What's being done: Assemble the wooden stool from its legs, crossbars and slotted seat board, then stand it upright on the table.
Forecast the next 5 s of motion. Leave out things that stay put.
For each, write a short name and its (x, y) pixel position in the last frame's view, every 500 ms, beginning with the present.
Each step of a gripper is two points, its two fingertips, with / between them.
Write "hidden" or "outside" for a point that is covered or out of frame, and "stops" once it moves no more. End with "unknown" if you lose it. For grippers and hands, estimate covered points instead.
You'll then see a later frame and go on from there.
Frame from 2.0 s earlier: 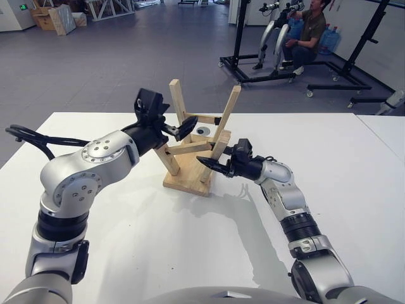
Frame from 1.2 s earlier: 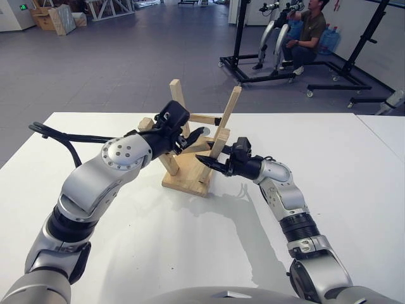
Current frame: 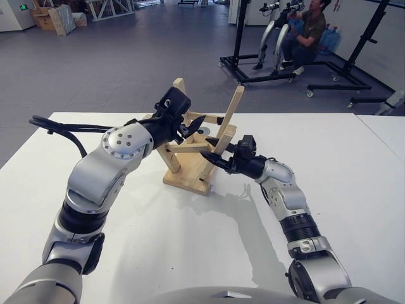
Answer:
wooden stool: (194, 144) (193, 145) (192, 145) (191, 145) (190, 145) (189, 146) (188, 147) (187, 148) (185, 149) stops
wooden crossbar: (189, 148) (187, 149) (186, 150) (185, 151) (184, 152) (183, 153) (182, 155) (181, 156) (180, 158) stops
wooden leg: (218, 153) (219, 157) (217, 157) (215, 157) (213, 157) (213, 158) (212, 159) (210, 160) (208, 161) (206, 161) (204, 161)
left gripper: (180, 105)/(206, 115) (178, 115)/(203, 125) (175, 121)/(200, 131) (173, 127)/(196, 137) (171, 132)/(194, 142) (170, 133)/(193, 142) (170, 134)/(192, 143) (169, 134)/(190, 144) (168, 134)/(188, 144) stops
right gripper: (200, 151)/(205, 139) (200, 155)/(206, 143) (198, 156)/(204, 143) (196, 157)/(201, 143) (195, 157)/(200, 143) (194, 158)/(199, 144) (194, 159)/(199, 145) (191, 160)/(197, 146) (189, 161)/(195, 147) (187, 162)/(193, 148) (185, 163)/(190, 149)

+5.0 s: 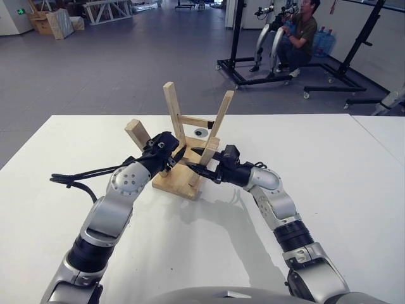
left gripper: (167, 134)/(187, 145) (151, 120)/(176, 129) (59, 82)/(95, 86) (111, 120)/(137, 125) (116, 123)/(141, 129) (113, 129)/(139, 134) (105, 135)/(133, 139) (96, 141)/(126, 144) (116, 164)/(146, 176) (142, 191)/(171, 212) (146, 198)/(175, 219)
right gripper: (185, 163)/(190, 149) (184, 162)/(190, 148) (189, 163)/(194, 148) (190, 164)/(194, 149) (190, 164)/(194, 150) (191, 167)/(195, 153) (195, 174)/(200, 157) (199, 181)/(204, 162) (211, 173)/(223, 156) (224, 158)/(243, 146) (214, 157)/(232, 144)

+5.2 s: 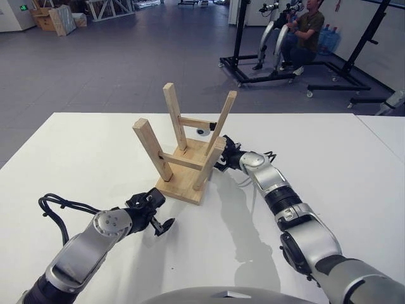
wooden stool: (185, 151) (183, 153) (184, 153) (188, 152) (188, 152) (190, 154) (189, 158) stops
wooden crossbar: (181, 161) (178, 163) (170, 160) (160, 156) (160, 156) (159, 153) (157, 153) stops
wooden leg: (209, 164) (205, 166) (192, 169) (175, 173) (175, 173) (165, 173) (151, 172) (146, 171) stops
left gripper: (147, 198)/(175, 219) (144, 186)/(171, 205) (125, 177)/(152, 194) (105, 173)/(132, 187) (121, 177)/(148, 193) (127, 175)/(153, 192) (118, 166)/(143, 183) (113, 160)/(126, 182) (125, 154)/(126, 182) (150, 154)/(151, 178) (150, 151)/(152, 164)
right gripper: (206, 159)/(223, 144) (204, 170)/(213, 154) (195, 189)/(200, 171) (189, 201)/(197, 182) (224, 166)/(242, 154) (234, 165)/(250, 152) (233, 174)/(246, 160) (255, 182)/(261, 162) (255, 186)/(256, 161) (220, 168)/(223, 149) (217, 165)/(219, 154)

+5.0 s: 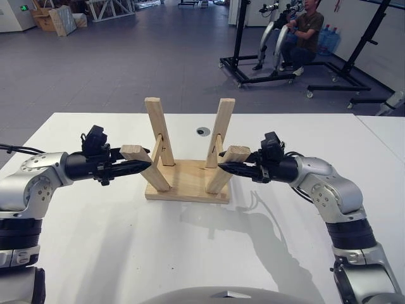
wooden stool: (188, 158) (196, 192) (196, 199) (198, 191) (199, 189) (199, 189) (198, 188) (201, 182) (211, 154) (199, 133) (193, 126)
wooden crossbar: (156, 152) (158, 172) (164, 181) (165, 176) (165, 175) (165, 175) (165, 175) (165, 174) hidden hidden hidden
wooden leg: (146, 168) (150, 175) (160, 174) (161, 166) (161, 164) (161, 164) (161, 164) (165, 156) (176, 128) (167, 143) (163, 151)
left gripper: (150, 151)/(152, 164) (154, 134)/(158, 131) (164, 139)/(166, 133) (153, 128)/(155, 110) (114, 178)/(123, 186) (140, 210)/(147, 234) (154, 213)/(160, 233) (160, 201)/(166, 213) (163, 150)/(167, 152) (156, 121)/(157, 114) (151, 109)/(152, 99)
right gripper: (217, 165)/(219, 154) (230, 139)/(230, 137) (216, 138)/(216, 143) (231, 106)/(229, 121) (290, 171)/(293, 160) (271, 220)/(269, 196) (248, 223)/(249, 203) (236, 209)/(241, 196) (244, 161)/(247, 158) (229, 109)/(231, 115) (224, 94)/(225, 103)

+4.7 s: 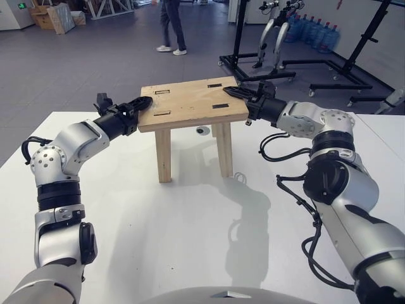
left gripper: (153, 109)/(153, 99) (151, 109)/(151, 99) (152, 115)/(153, 93) (8, 95)/(34, 86) (4, 85)/(37, 84) (10, 84)/(42, 83) (16, 83)/(48, 82) (22, 82)/(55, 81) (29, 82)/(62, 80) (31, 82)/(64, 81) (34, 82)/(67, 81)
right gripper: (223, 89)/(225, 98) (224, 97)/(225, 106) (230, 91)/(230, 111) (320, 73)/(351, 69) (321, 62)/(352, 63) (317, 66)/(348, 67) (314, 70)/(344, 71) (311, 72)/(341, 73) (309, 73)/(340, 73) stops

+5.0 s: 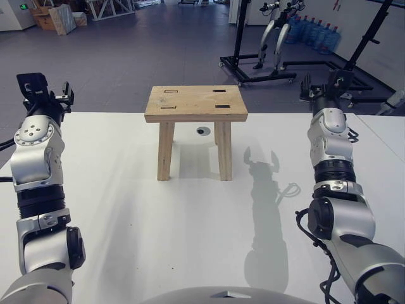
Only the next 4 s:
left gripper: (34, 82)/(67, 81) (36, 82)/(68, 81) (37, 81)/(70, 80) (44, 83)/(75, 82) (68, 92)/(98, 91) (80, 97)/(110, 96) (86, 98)/(115, 97) (89, 98)/(118, 96) (103, 92)/(131, 91)
right gripper: (308, 73)/(338, 74) (307, 74)/(337, 74) (306, 74)/(336, 75) (302, 76)/(333, 76) (289, 84)/(319, 85) (277, 89)/(307, 91) (270, 92)/(299, 93) (268, 91)/(297, 93) (272, 94)/(301, 96)

